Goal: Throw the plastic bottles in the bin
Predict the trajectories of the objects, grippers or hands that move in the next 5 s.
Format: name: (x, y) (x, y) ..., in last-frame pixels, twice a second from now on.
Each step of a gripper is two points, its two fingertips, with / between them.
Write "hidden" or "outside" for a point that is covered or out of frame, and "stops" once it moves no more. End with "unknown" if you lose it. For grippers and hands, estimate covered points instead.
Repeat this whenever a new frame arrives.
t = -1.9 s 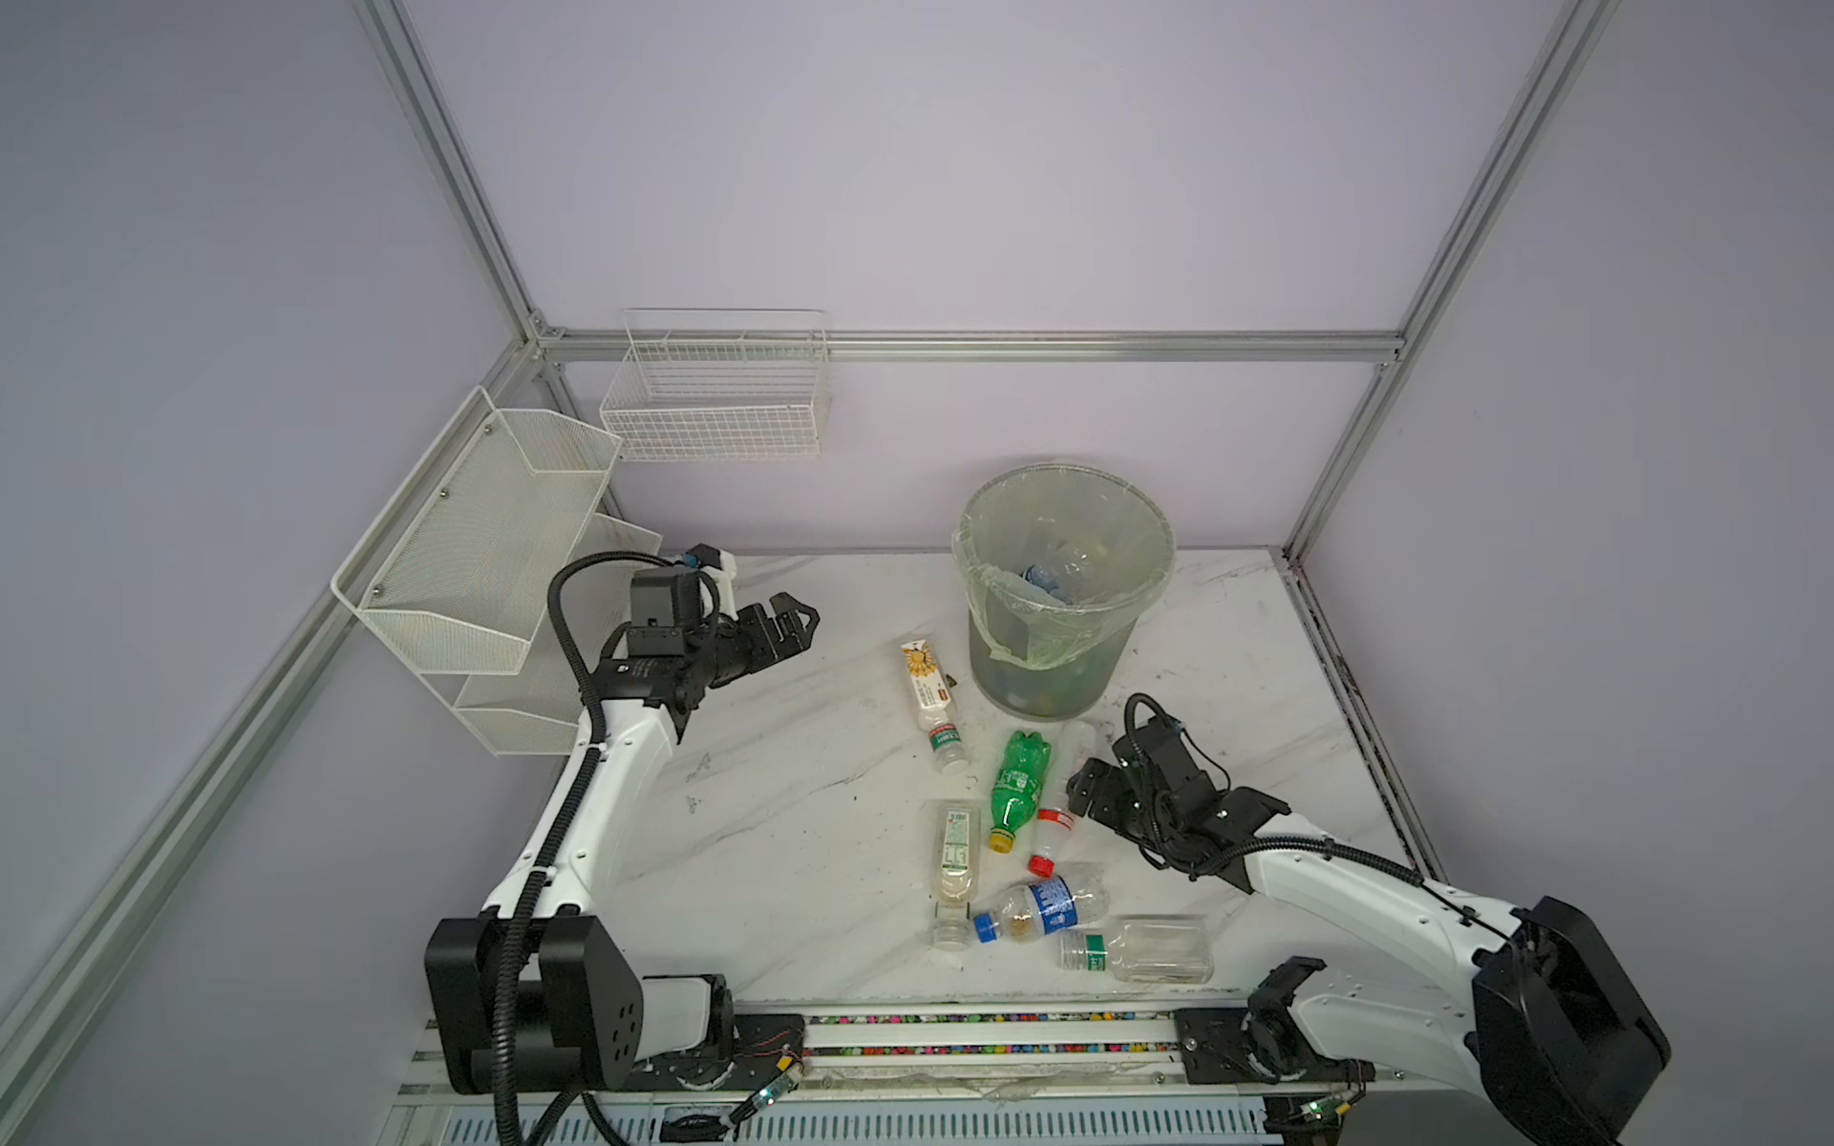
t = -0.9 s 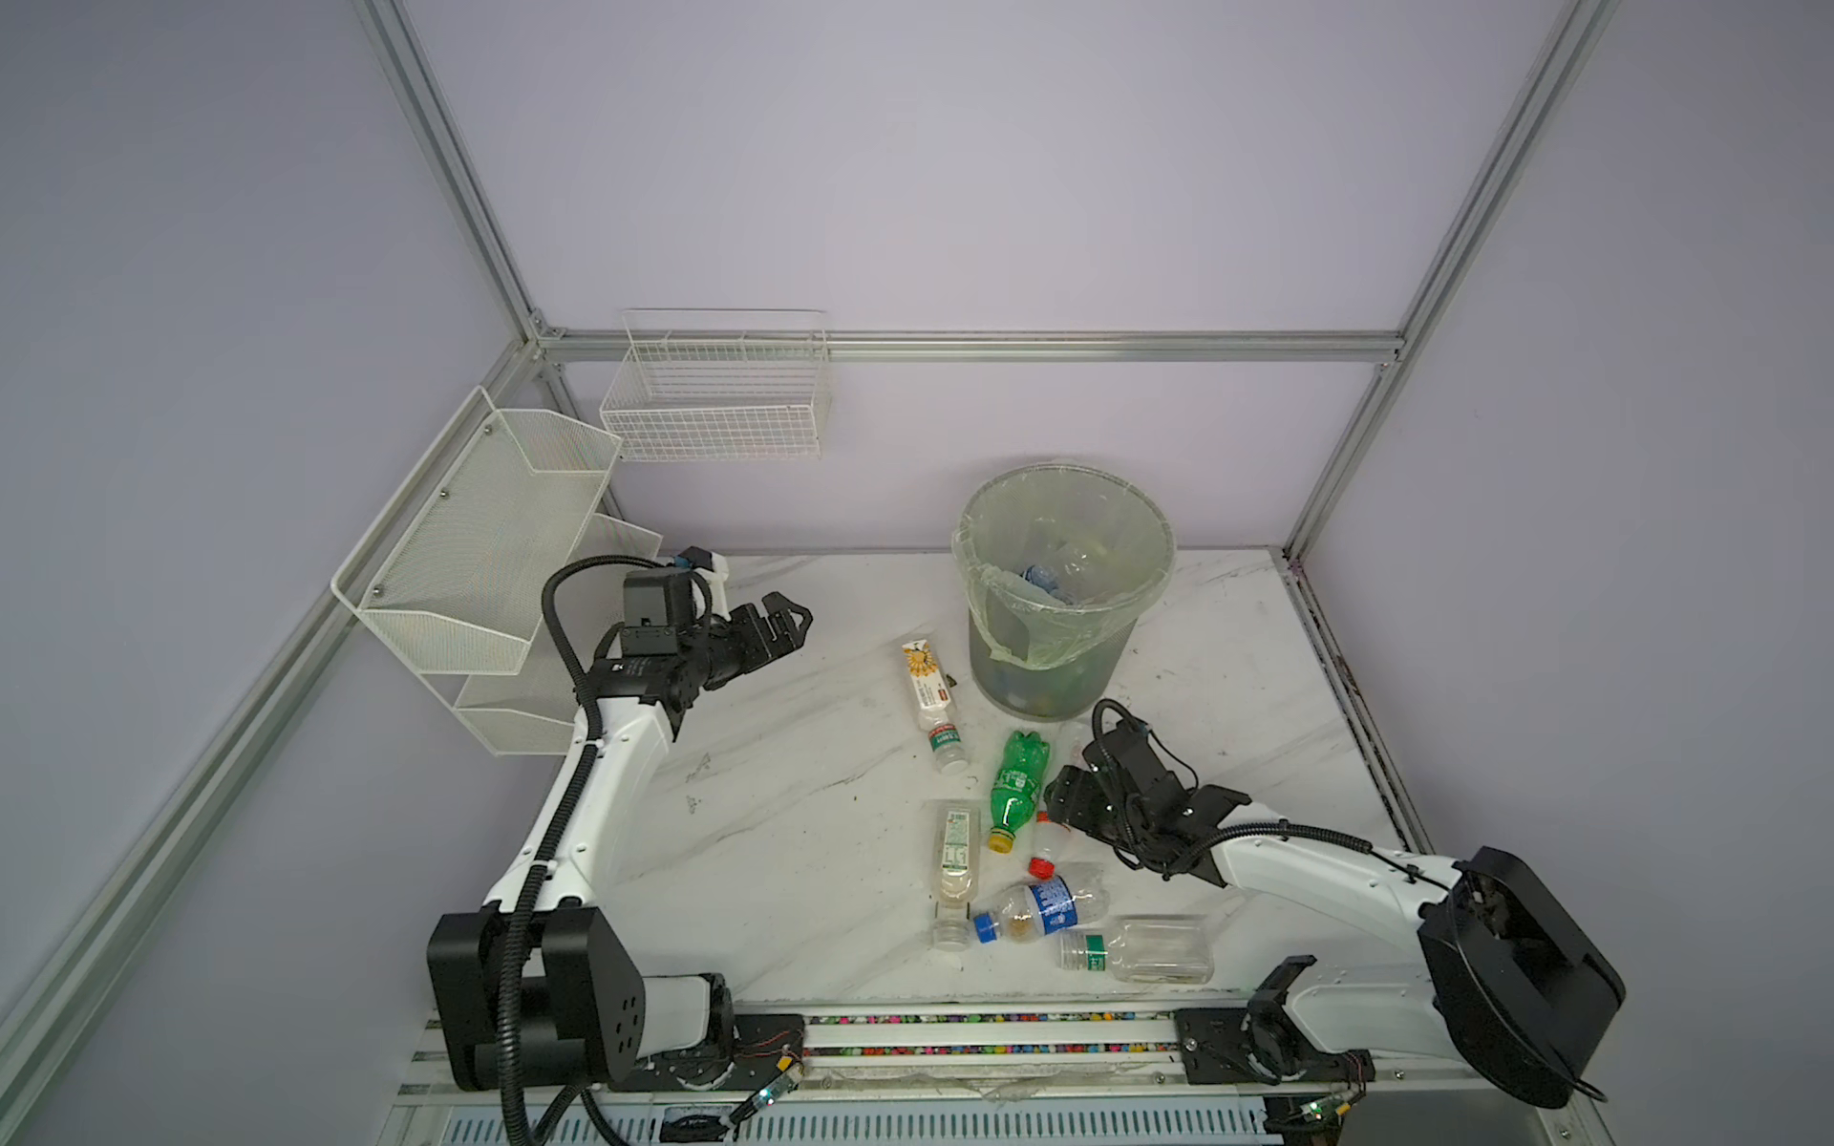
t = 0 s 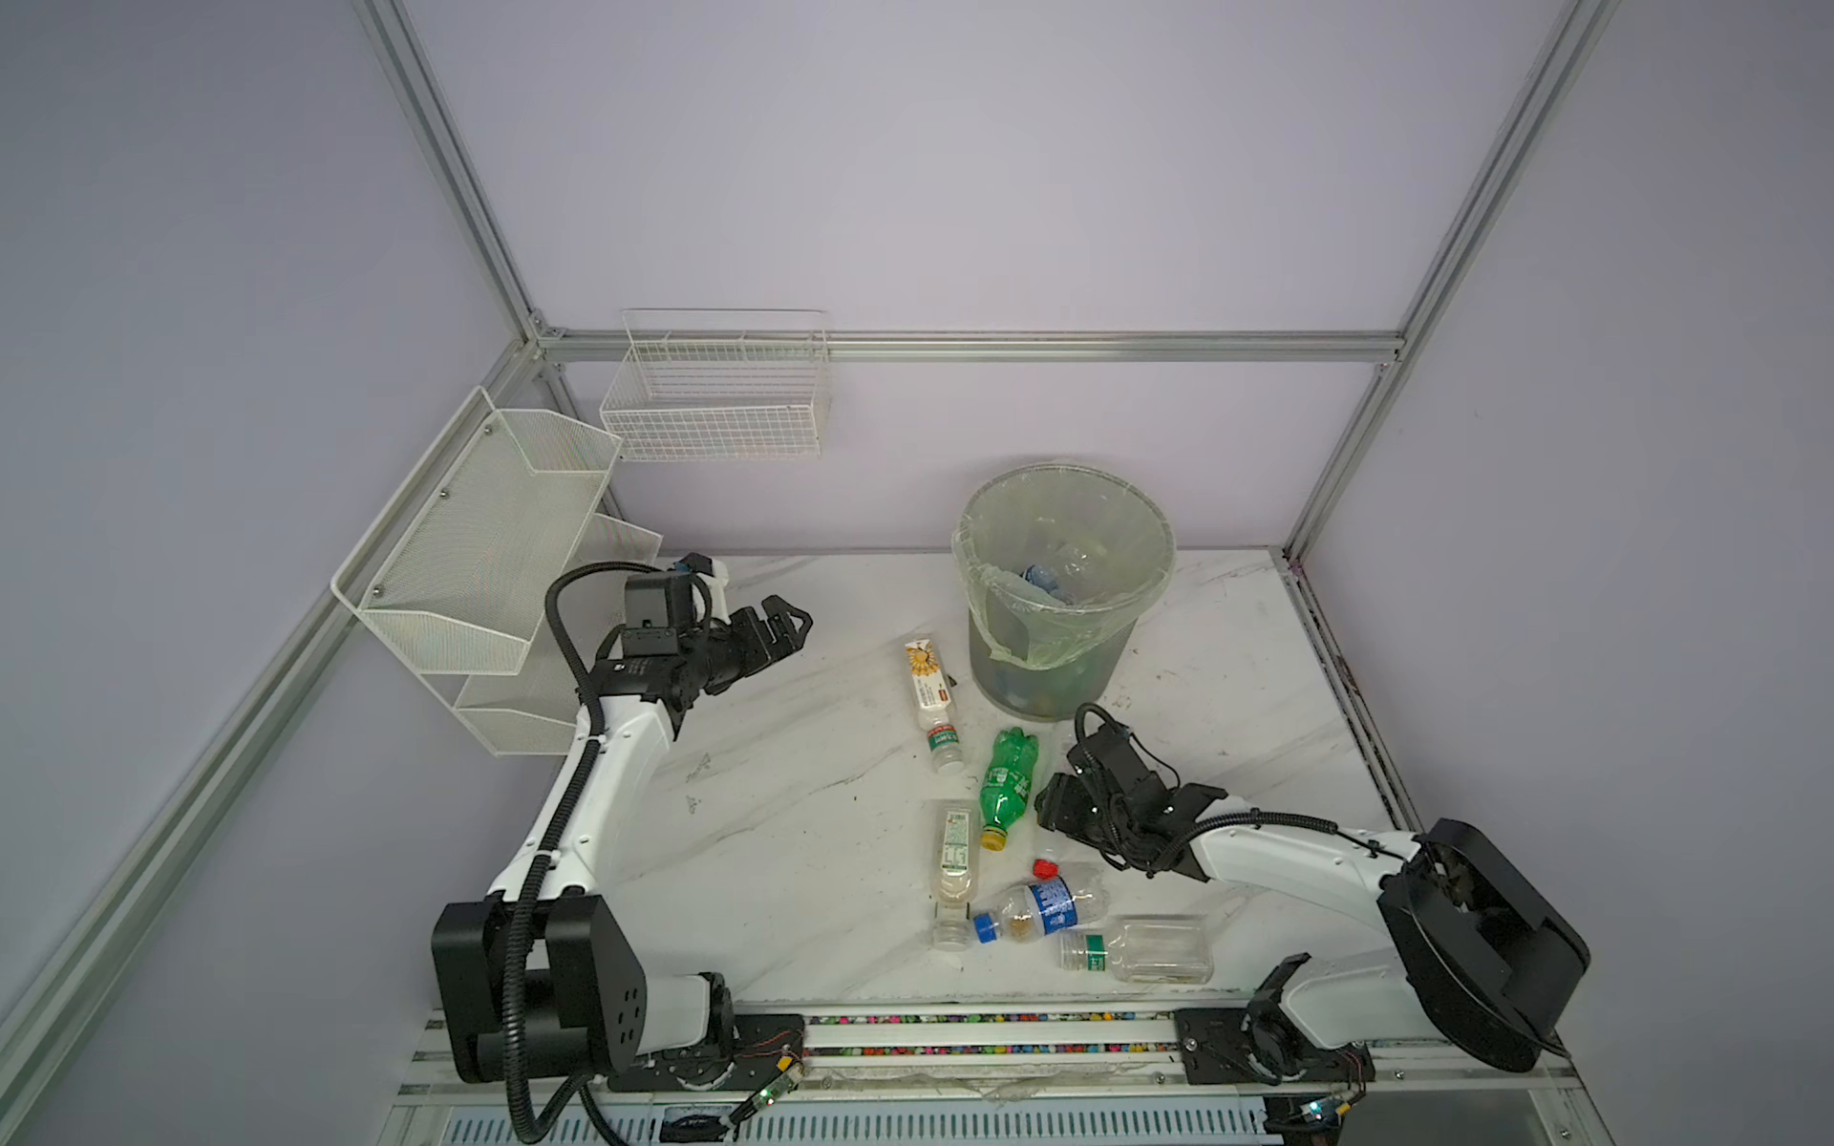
clear bottle with red cap: (1069, 794) (1075, 794) (1116, 767) (1190, 728) (1221, 676) (1178, 576) (1115, 543) (1059, 586) stops
robot's left gripper: (755, 650)/(809, 619) (757, 649)/(810, 619) (757, 650)/(811, 619) (757, 650)/(811, 619) (758, 650)/(811, 619) (760, 647)/(812, 617) (750, 647)/(802, 616) (739, 644)/(791, 612) (748, 649)/(798, 617) (788, 657)/(843, 631) (810, 735)/(876, 712)
robot's right gripper: (1036, 801)/(1075, 817) (1041, 801)/(1074, 815) (1073, 775)/(1105, 790) (1160, 734)/(1193, 754) (1192, 703)/(1228, 722) (1151, 629)/(1189, 646) (1056, 448)/(1124, 474) (1123, 492)/(1202, 522) (1166, 620)/(1240, 651) (1155, 702)/(1225, 735) (1127, 727)/(1196, 753)

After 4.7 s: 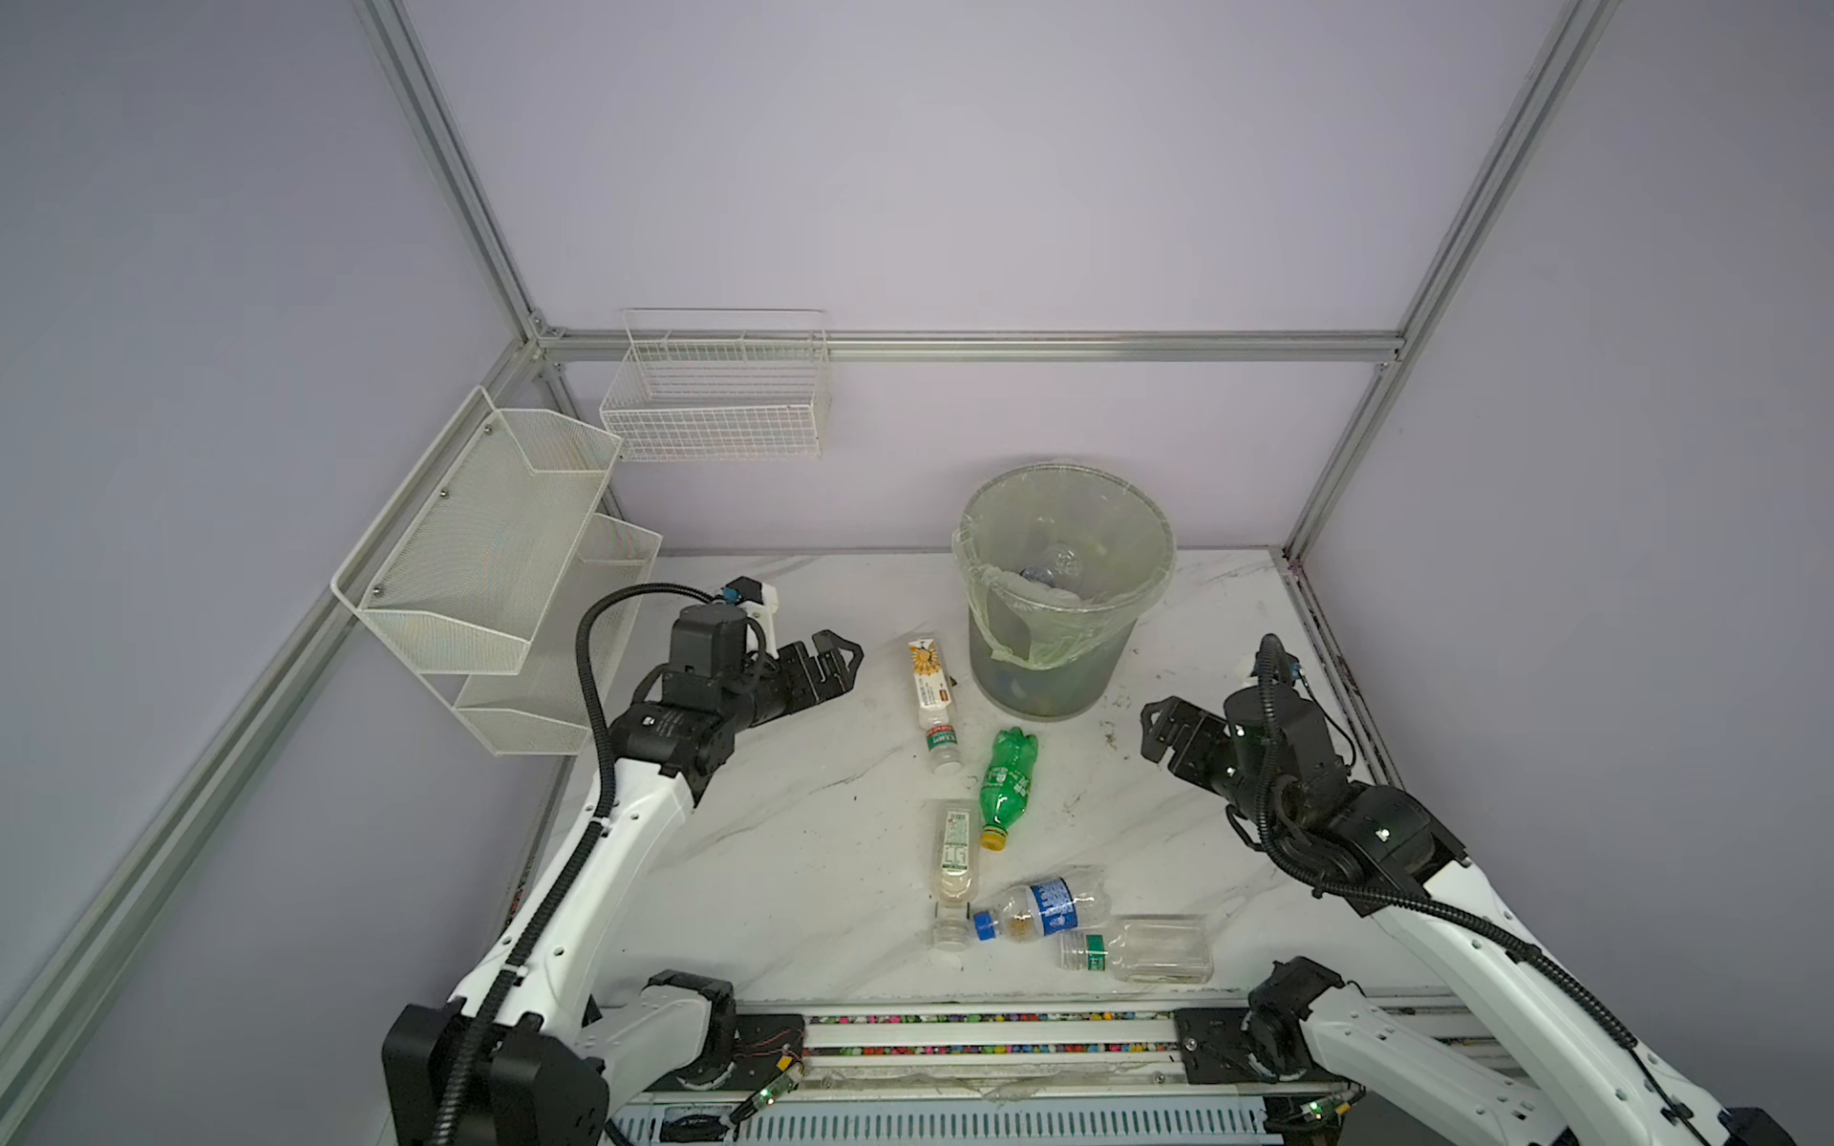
clear bottle with white label: (954, 871) (954, 871) (954, 871) (954, 871) (949, 871) (939, 861) (931, 805) (927, 724) (922, 643) (959, 597) (1024, 575)
robot's left gripper: (800, 676)/(860, 652) (830, 765)/(900, 746) (873, 828)/(949, 832) (906, 827)/(982, 839) (911, 843)/(974, 856) (915, 840)/(961, 850) (905, 825)/(948, 833) (880, 752)/(925, 754) (882, 634)/(929, 636) (925, 567)/(971, 571) (1019, 405)/(1100, 405)
robot's right gripper: (1145, 711)/(1215, 742) (1123, 735)/(1191, 758) (1121, 743)/(1188, 766) (1123, 750)/(1188, 776) (1124, 749)/(1189, 776) (1133, 750)/(1197, 778) stops

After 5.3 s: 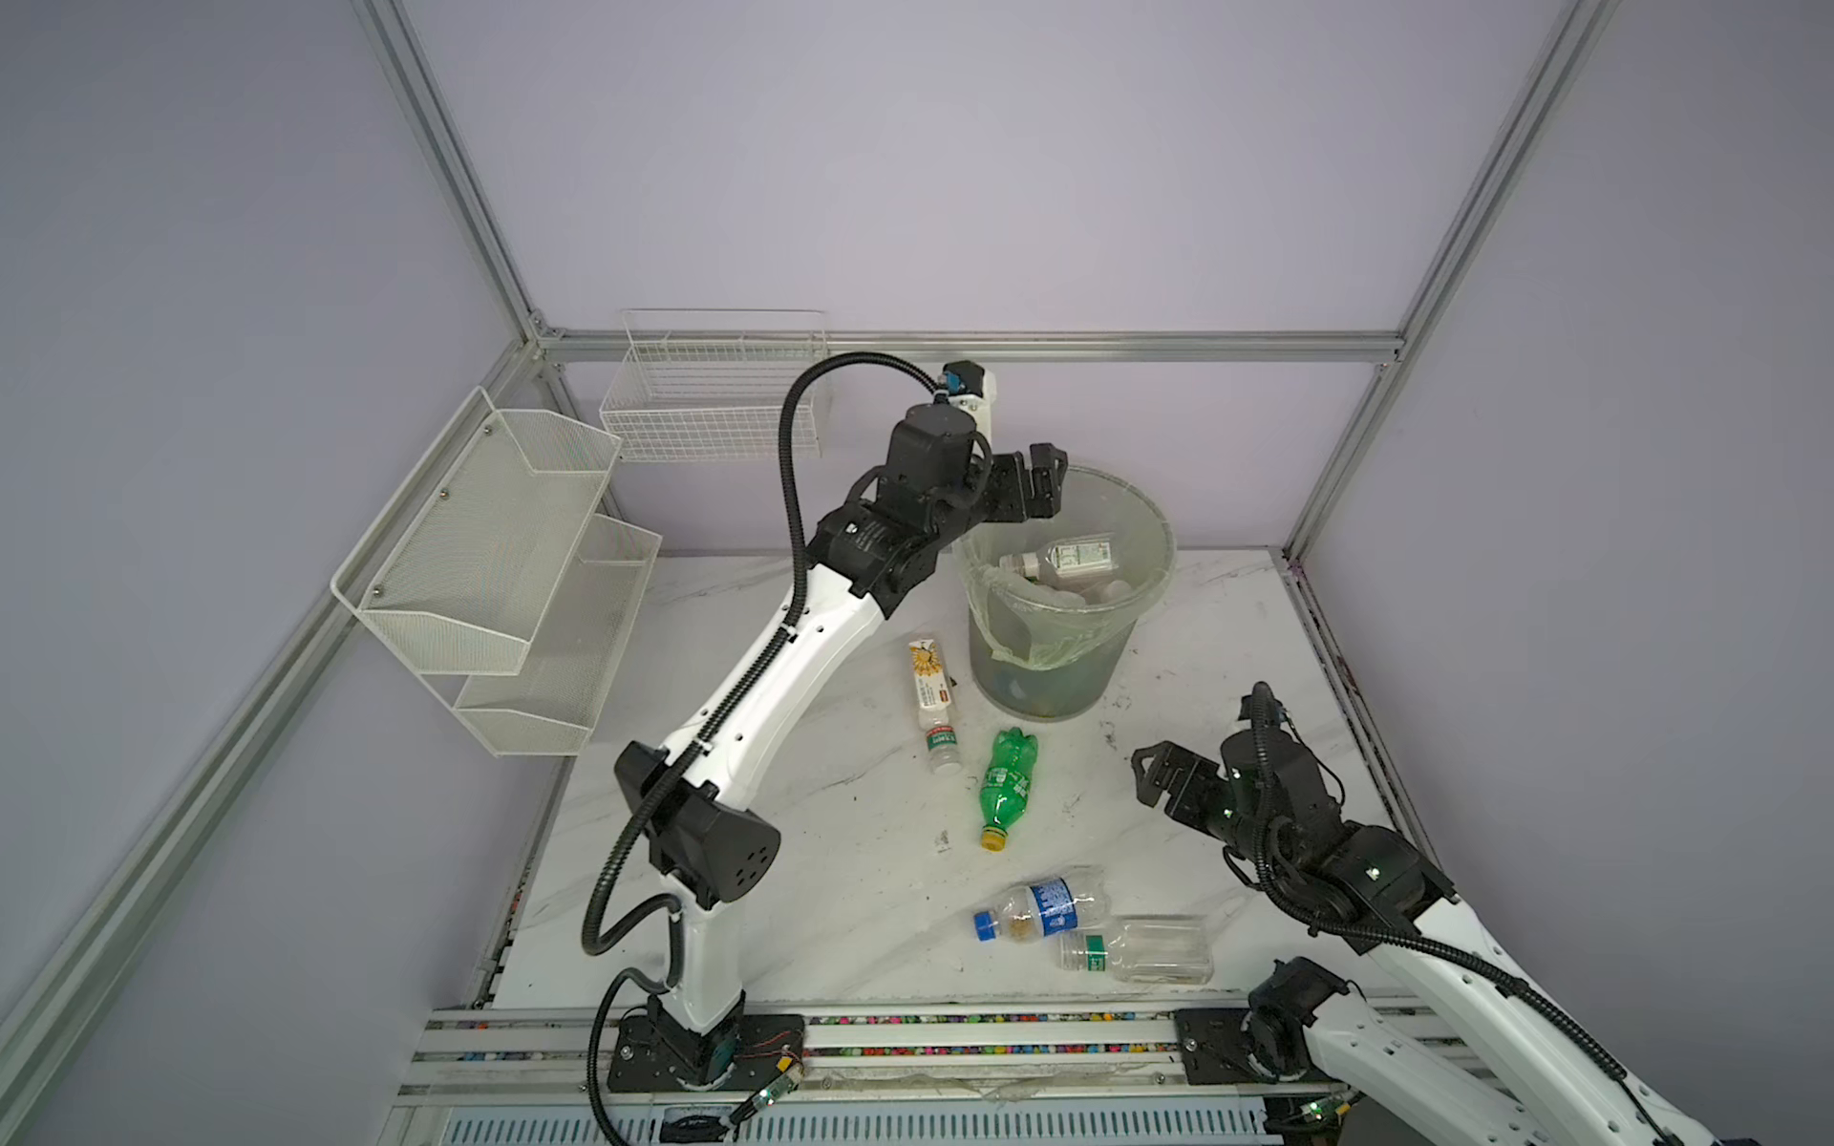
green bottle with yellow cap: (1006, 785) (1006, 785) (1006, 785) (1006, 785) (1006, 785) (1006, 785) (1006, 785) (1006, 785) (1000, 782) (976, 773) (1047, 727)
robot's left gripper: (988, 458)/(1066, 456) (814, 501)/(904, 496) (762, 631)/(840, 621) (748, 660)/(820, 641) (733, 664)/(801, 639) (728, 664)/(794, 637) (740, 667)/(803, 640) stops
robot's right gripper: (1135, 755)/(1200, 785) (1124, 749)/(1188, 779) (1106, 747)/(1166, 782) (1077, 749)/(1135, 783) (1047, 761)/(1107, 792) (998, 763)/(1057, 789) (982, 771)/(1039, 793) (984, 771)/(1023, 785) (984, 769)/(1021, 781) (946, 762)/(985, 773) (1016, 706)/(1053, 723)

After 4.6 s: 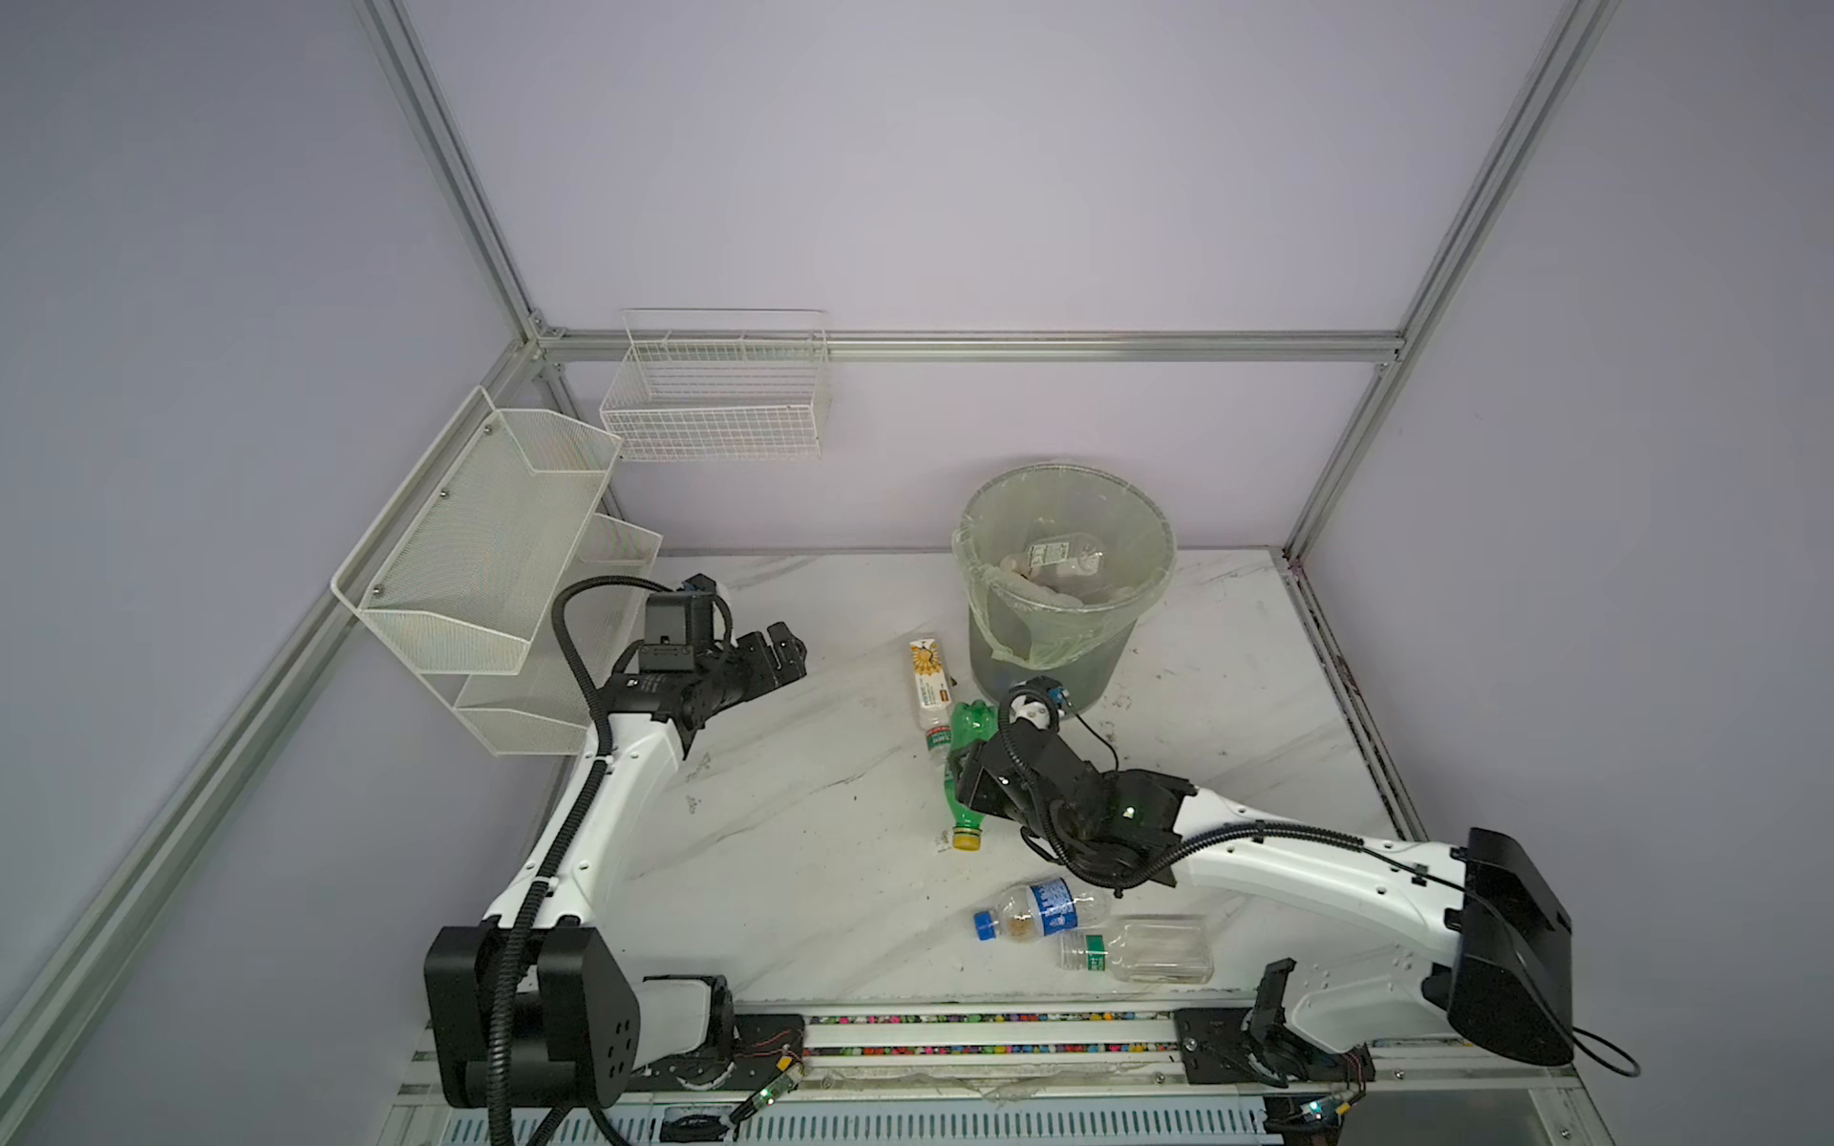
green bottle with yellow cap: (971, 771) (1066, 716) (1091, 673) (1100, 592) (1110, 562) stops
robot's left gripper: (740, 676)/(803, 648) (746, 678)/(809, 651) (761, 682)/(819, 653) (766, 680)/(823, 652) (765, 679)/(823, 650) (765, 681)/(823, 652) (760, 685)/(819, 657) (802, 710)/(863, 683) (840, 756)/(911, 745) (887, 738)/(957, 733) (906, 735)/(967, 731)
robot's right gripper: (953, 755)/(991, 766) (1047, 698)/(1083, 716) (1085, 678)/(1125, 700) (1091, 526)/(1142, 556) (1068, 527)/(1139, 557) (1163, 592)/(1228, 627) (1162, 704)/(1222, 739) (1147, 744)/(1206, 776) (1156, 760)/(1210, 790) stops

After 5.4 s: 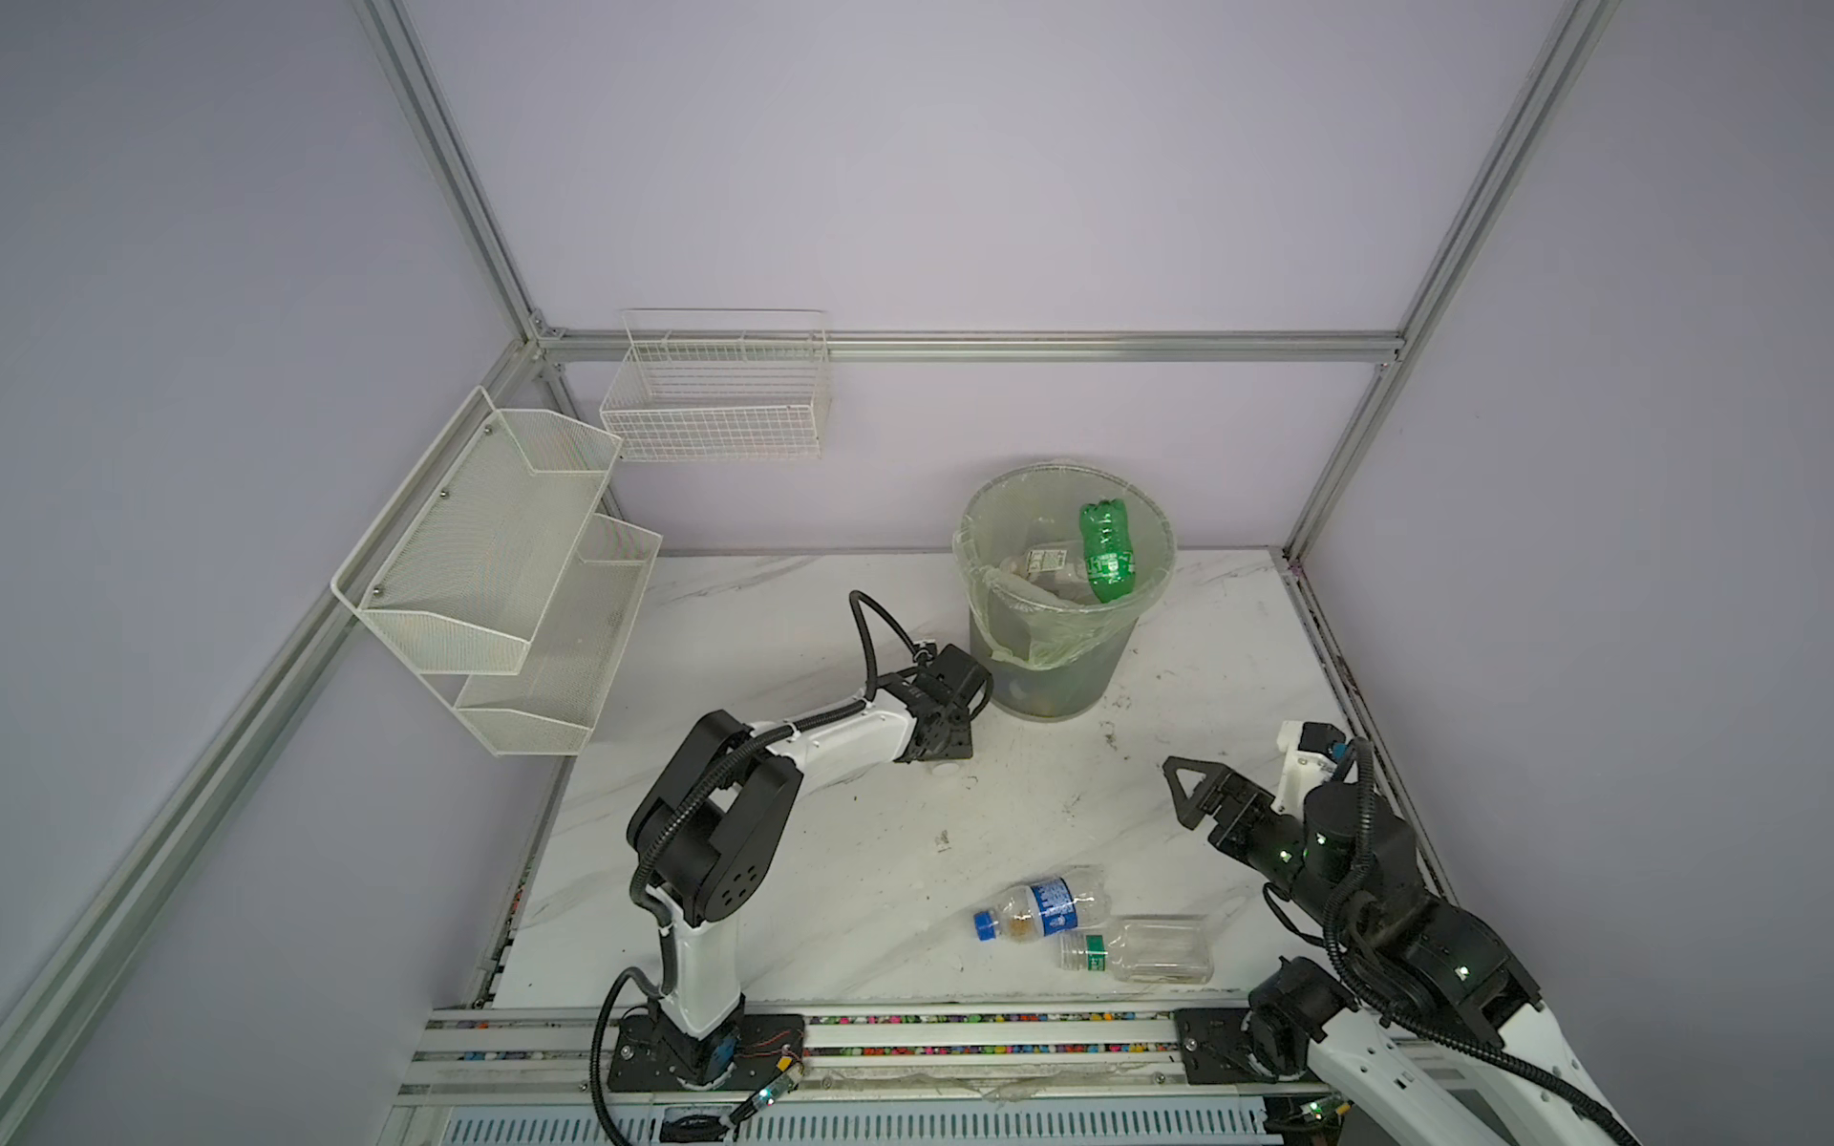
clear bottle with orange label: (934, 699) (934, 699) (934, 699) (913, 660) (864, 641) (863, 623) (857, 610) (931, 539) (1044, 520) (1027, 520) (1017, 521)
robot's left gripper: (917, 739)/(958, 737) (916, 742)/(956, 740) (921, 741)/(945, 740) (910, 715)/(937, 712) (861, 699)/(885, 692) (865, 688)/(888, 684) (862, 681)/(884, 679) (930, 611)/(952, 610) (1035, 507)/(1093, 491) (936, 489)/(1007, 476) (810, 585)/(879, 569)

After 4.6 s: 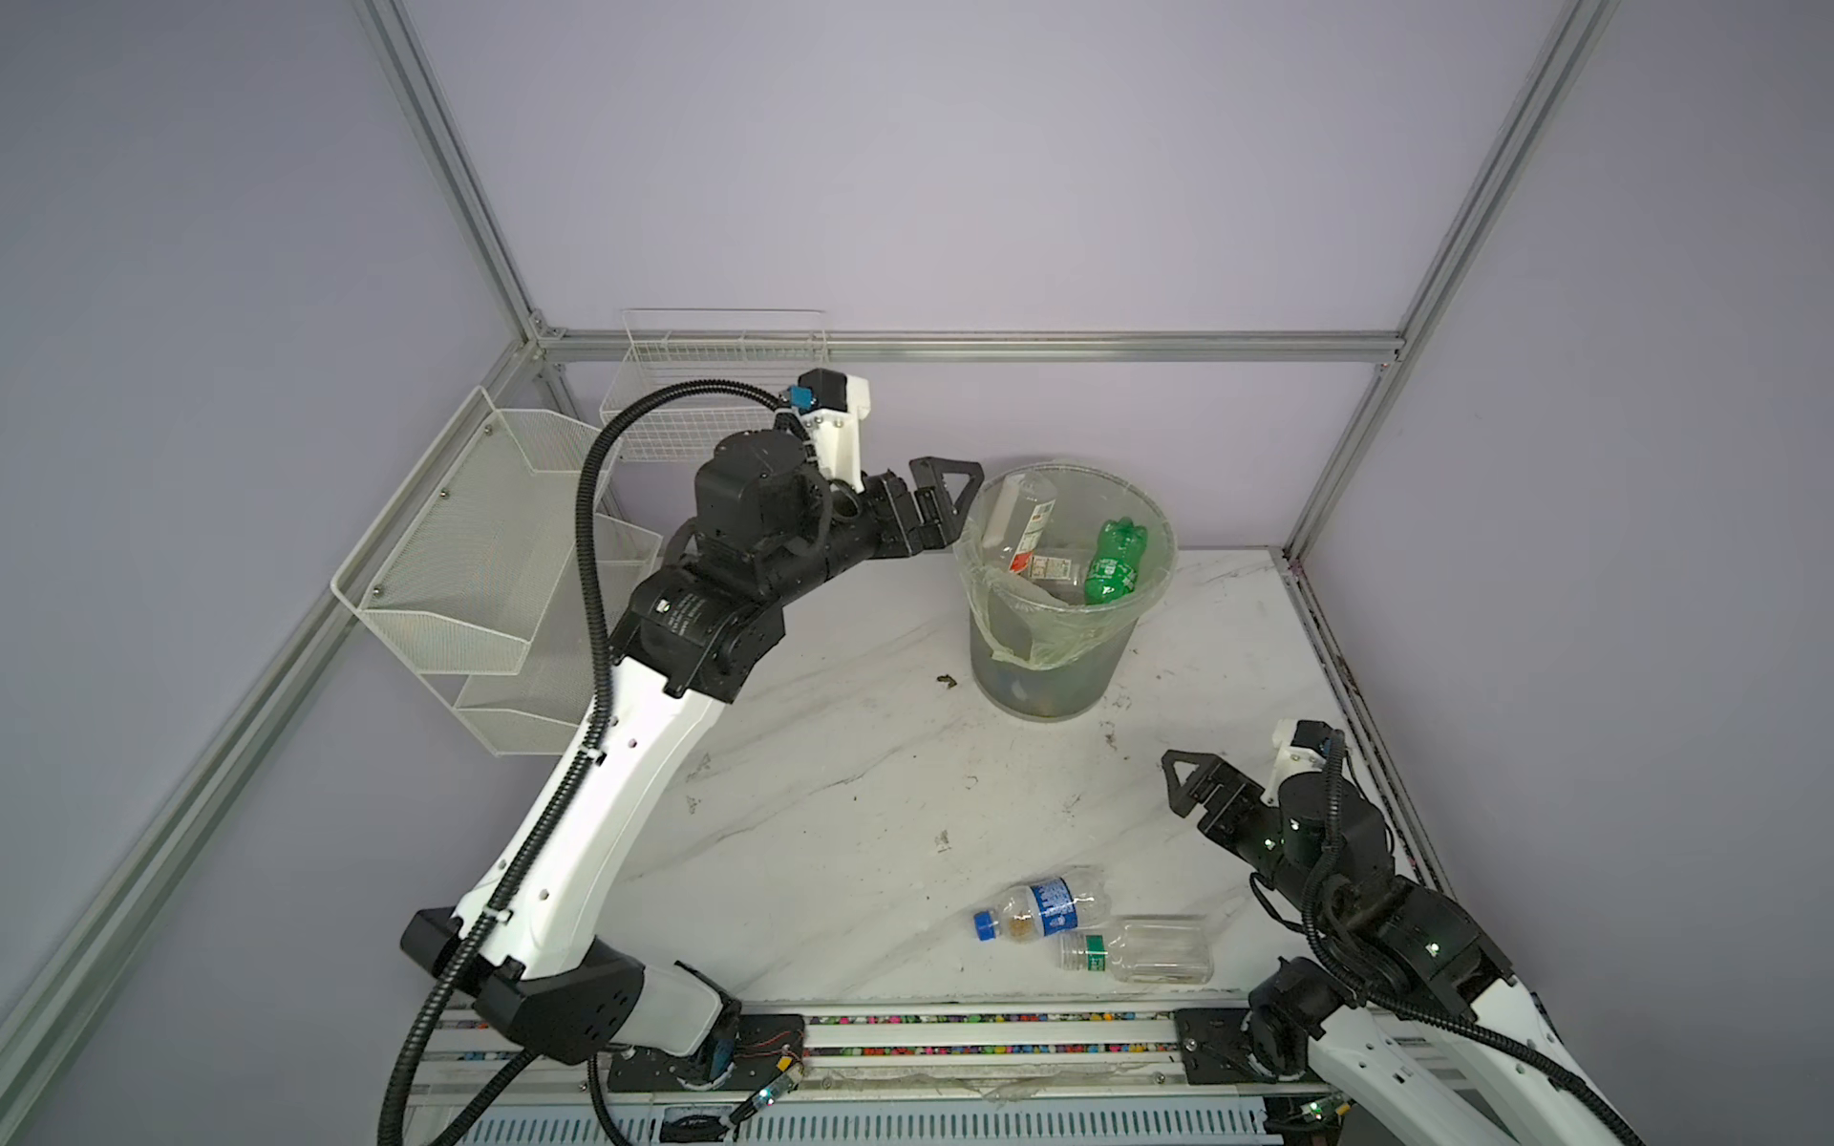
clear bottle with blue label: (1046, 905) (1046, 905) (1046, 905) (1046, 905) (1046, 905) (1046, 905) (1044, 904) (1034, 894) (1015, 878) (960, 810) (883, 708)
robot's left gripper: (908, 483)/(981, 473) (796, 609)/(864, 591) (800, 673)/(860, 655) (878, 732)/(936, 747) (949, 812)/(1008, 867) (978, 866)/(1026, 930) (1015, 864)/(1062, 921) (1011, 872)/(1054, 920) (995, 871)/(1025, 904) (948, 793)/(983, 817) (865, 704)/(905, 713)
robot's right gripper: (1165, 755)/(1220, 792) (1156, 755)/(1215, 792) (1141, 782)/(1205, 817) (1130, 792)/(1196, 825) (1129, 775)/(1194, 809) (1140, 767)/(1201, 802) (1148, 765)/(1206, 800) stops

